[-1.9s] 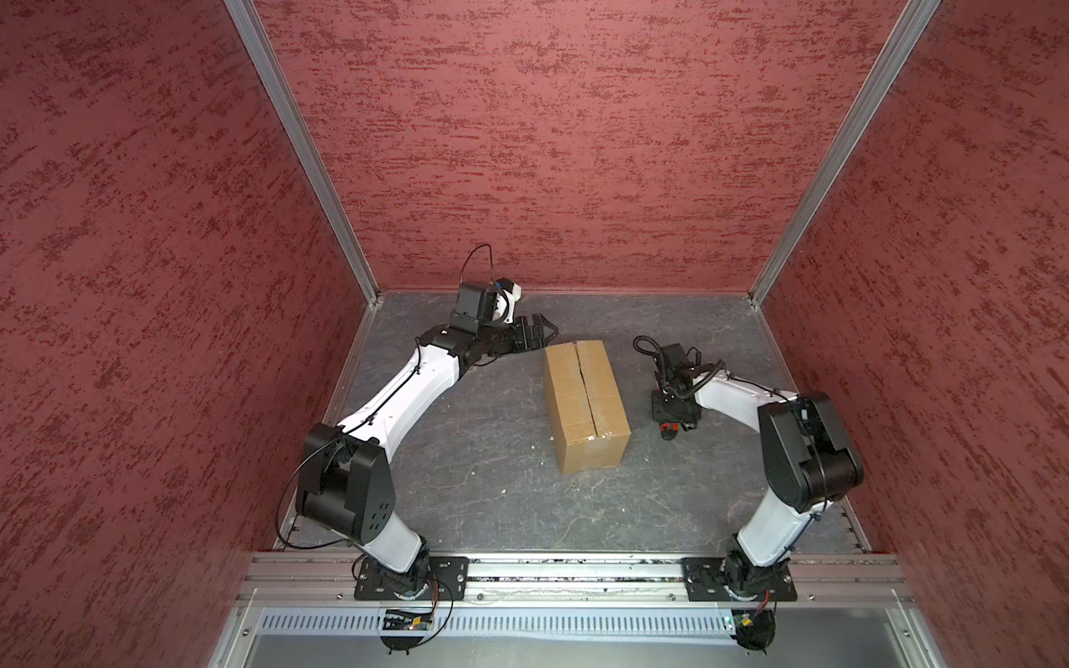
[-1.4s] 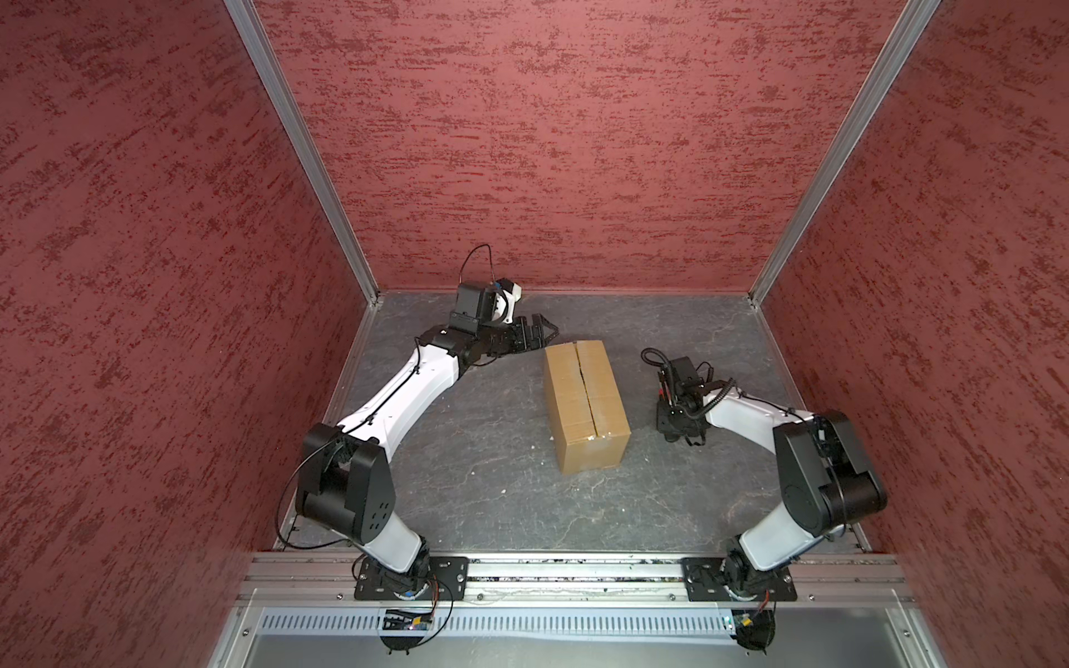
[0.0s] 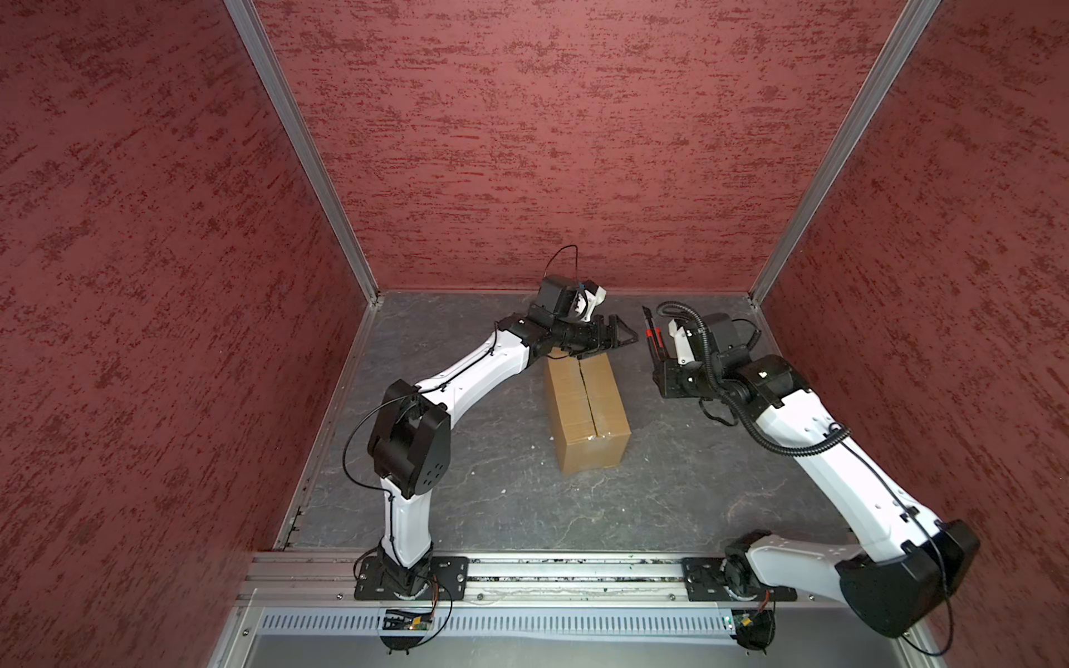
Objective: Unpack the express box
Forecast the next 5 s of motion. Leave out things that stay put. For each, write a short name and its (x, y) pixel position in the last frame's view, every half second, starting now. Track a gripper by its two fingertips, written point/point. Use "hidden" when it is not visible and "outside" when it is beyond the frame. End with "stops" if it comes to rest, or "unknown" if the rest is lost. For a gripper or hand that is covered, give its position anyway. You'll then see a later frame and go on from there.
red and black utility knife: (653, 341) (644, 338) (638, 336) (627, 331) (613, 320) (607, 294) (609, 288) stops
robot's left gripper: (612, 346)/(637, 338) (630, 335)/(649, 329) (643, 336)/(651, 332) (642, 330)/(645, 328) (615, 301)/(617, 299) (610, 270)/(610, 268) (616, 265)/(616, 263) stops
robot's right gripper: (654, 376)/(671, 376) (645, 377)/(662, 375) (638, 373)/(654, 371) (633, 372)/(649, 371) (619, 353)/(640, 357) (613, 321)/(627, 328) (609, 303)/(618, 308) (611, 298)/(618, 302) stops

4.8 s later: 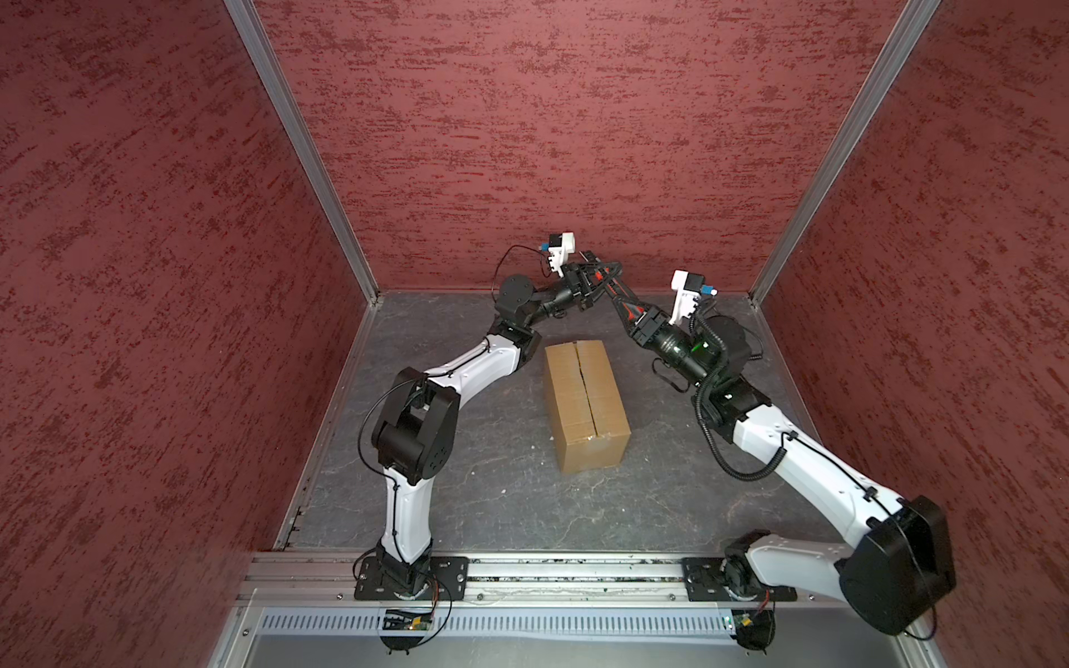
red and black utility knife: (615, 291) (616, 291) (618, 292) (628, 292) (642, 296) (640, 317) (618, 346) (600, 355) (586, 354) stops
robot's left gripper: (622, 269)/(622, 266) (622, 269)/(622, 267) (622, 272)/(622, 268) (611, 289)/(613, 280) (579, 308)/(593, 296) (540, 353)/(571, 344) (531, 374)/(564, 367) (535, 373)/(567, 363) stops
robot's right gripper: (616, 296)/(622, 300) (617, 298)/(620, 299) (620, 298)/(623, 300) (631, 300)/(634, 301) (649, 292)/(654, 294) (640, 333)/(647, 333) (618, 356)/(626, 356) (602, 364)/(610, 362) (590, 365)/(598, 364) stops

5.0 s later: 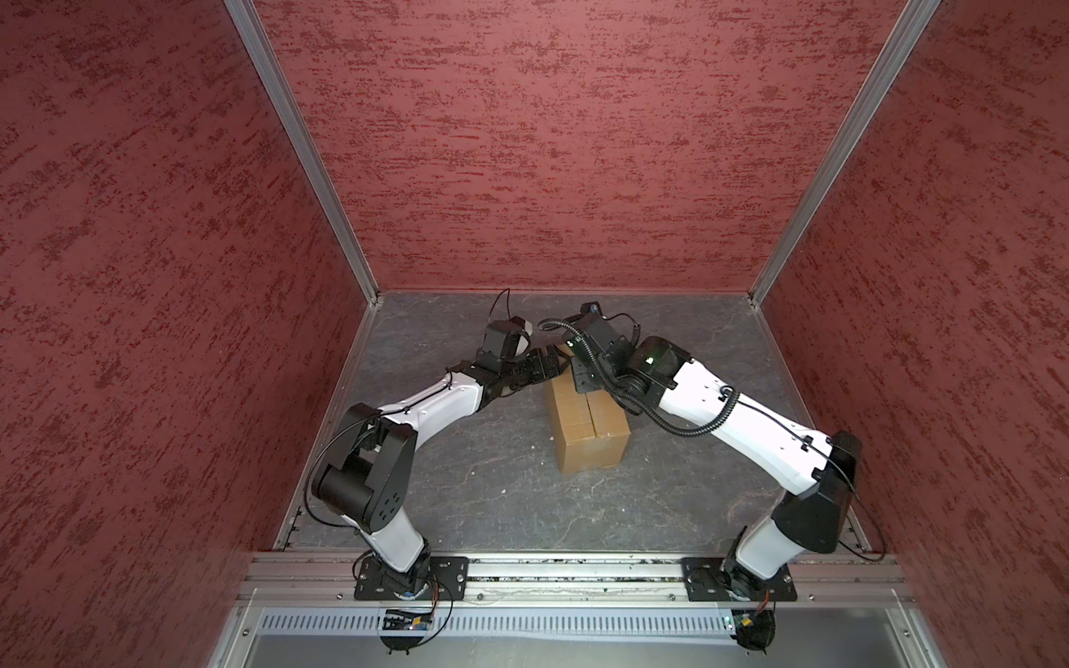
robot's right gripper: (586, 364)/(593, 362) (585, 364)/(593, 363) (584, 366)/(592, 365) (585, 370)/(592, 368) (586, 375)/(594, 373) (587, 384)/(594, 382) (588, 392)/(596, 391) (588, 400)/(596, 399) (590, 411)/(597, 409) (591, 417)/(599, 415) (592, 424)/(600, 423)

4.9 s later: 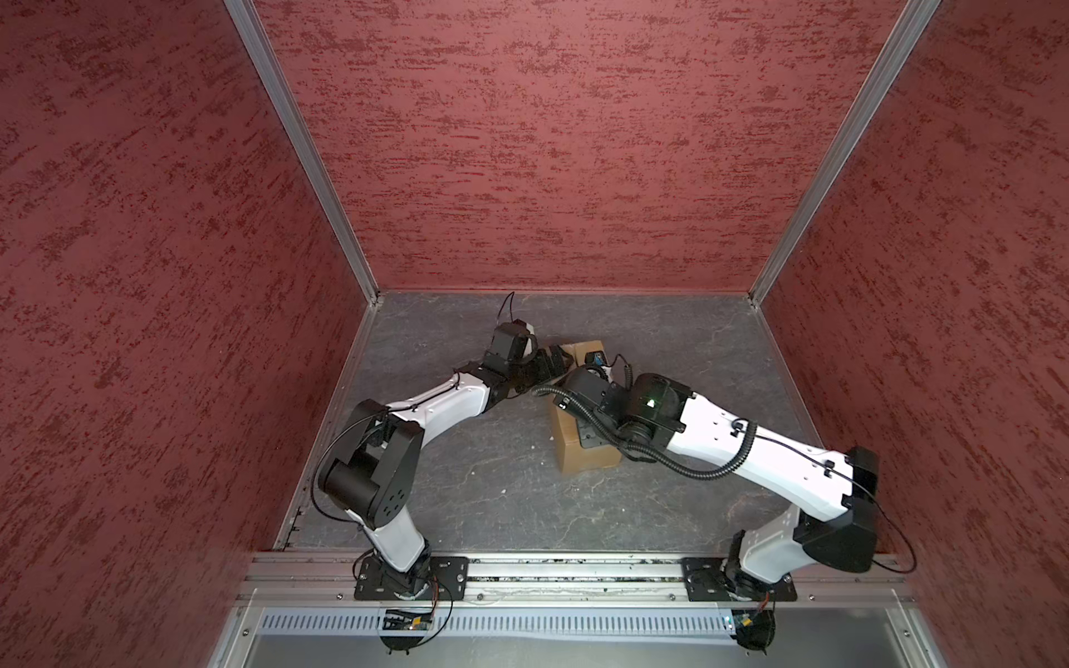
red and black utility knife: hidden hidden hidden hidden hidden hidden hidden hidden (645, 419) (649, 376) (647, 346)
robot's left gripper: (541, 374)/(571, 360) (541, 373)/(571, 358) (540, 373)/(570, 358) (540, 372)/(570, 357) (540, 371)/(570, 356) (539, 370)/(570, 356) (539, 370)/(570, 355) (539, 370)/(570, 355) (536, 367)/(568, 352) (525, 351)/(560, 338) (501, 358)/(535, 343)
robot's right gripper: (591, 422)/(599, 420) (592, 431)/(601, 430) (594, 443)/(602, 441) (597, 455)/(605, 453) (600, 465)/(609, 463) (602, 472)/(610, 470) (603, 474)/(612, 473) (616, 474)/(625, 472) (653, 432)/(661, 432) (660, 370)/(668, 372) (642, 354)/(647, 356)

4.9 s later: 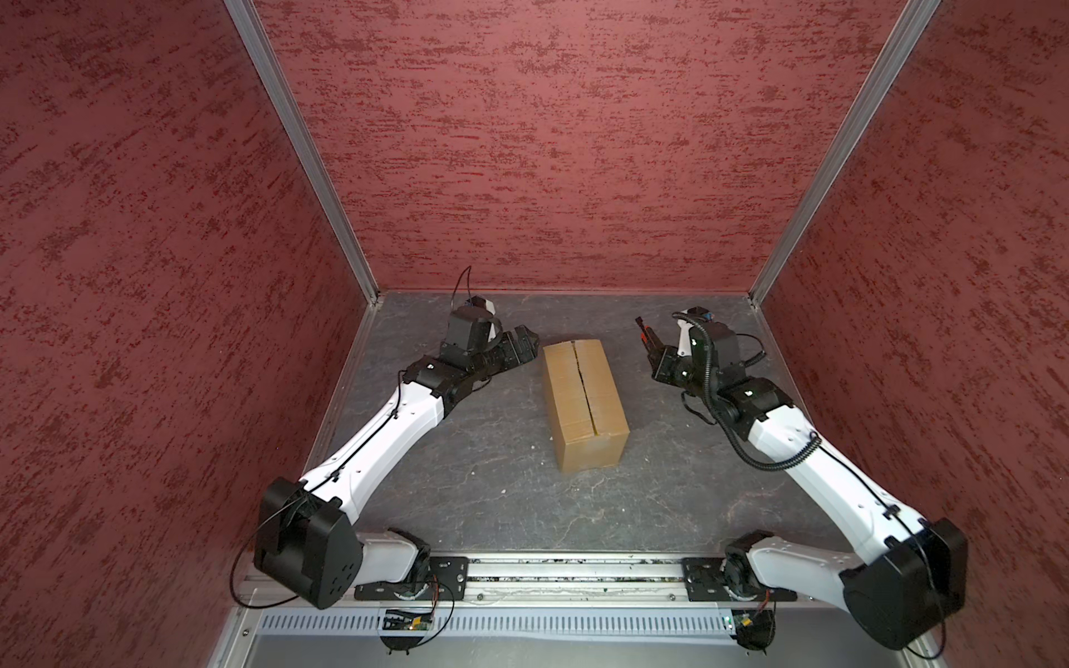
red and black utility knife: (651, 344) (636, 352) (633, 365) (631, 378) (632, 388) (635, 395) (636, 403) stops
robot's left gripper: (503, 354)/(538, 339) (500, 362)/(535, 348) (501, 364)/(536, 350) (504, 367)/(539, 353) (506, 367)/(540, 353) (508, 364)/(543, 351) (508, 365)/(543, 352) (508, 369)/(543, 356) (513, 376)/(548, 364) (530, 385)/(565, 377) (537, 386)/(572, 378)
robot's right gripper: (649, 354)/(655, 355) (636, 364)/(641, 366) (628, 377)/(632, 379) (627, 388)/(630, 390) (631, 395)/(634, 397) (635, 403)/(638, 405) (637, 408)/(642, 413) (647, 408)/(656, 415) (668, 395)/(684, 405) (648, 391)/(671, 397) (613, 374)/(640, 376)

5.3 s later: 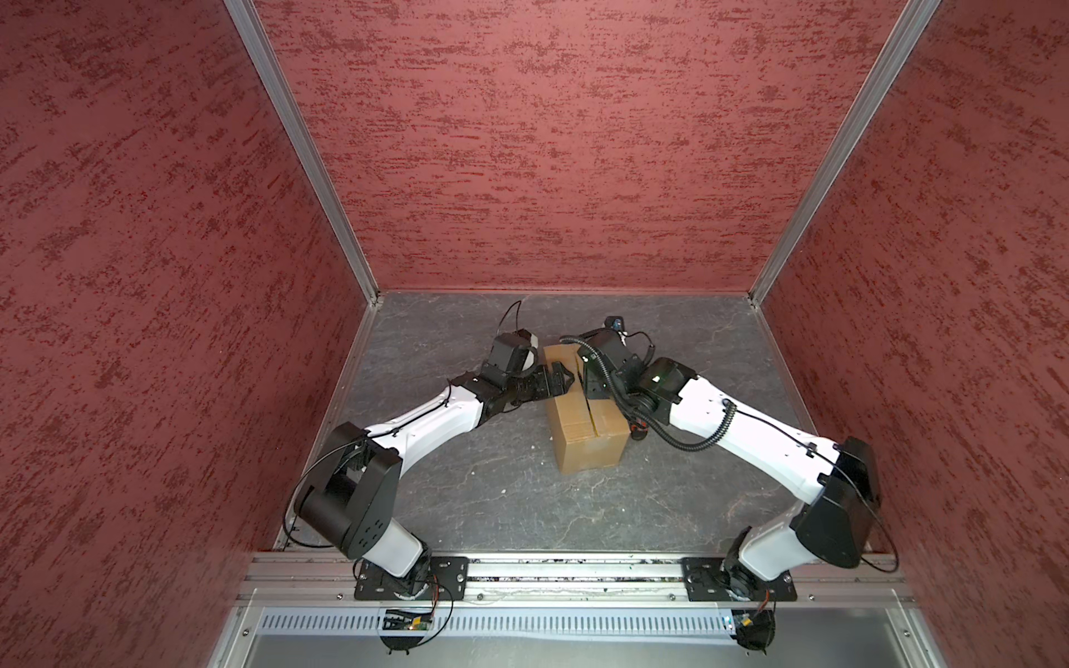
robot's right gripper: (589, 372)/(616, 372) (582, 380)/(613, 377) (580, 382)/(612, 378) (585, 377)/(617, 373) (594, 371)/(626, 365) (619, 366)/(652, 364) (631, 378)/(664, 381) (617, 381)/(648, 384) stops

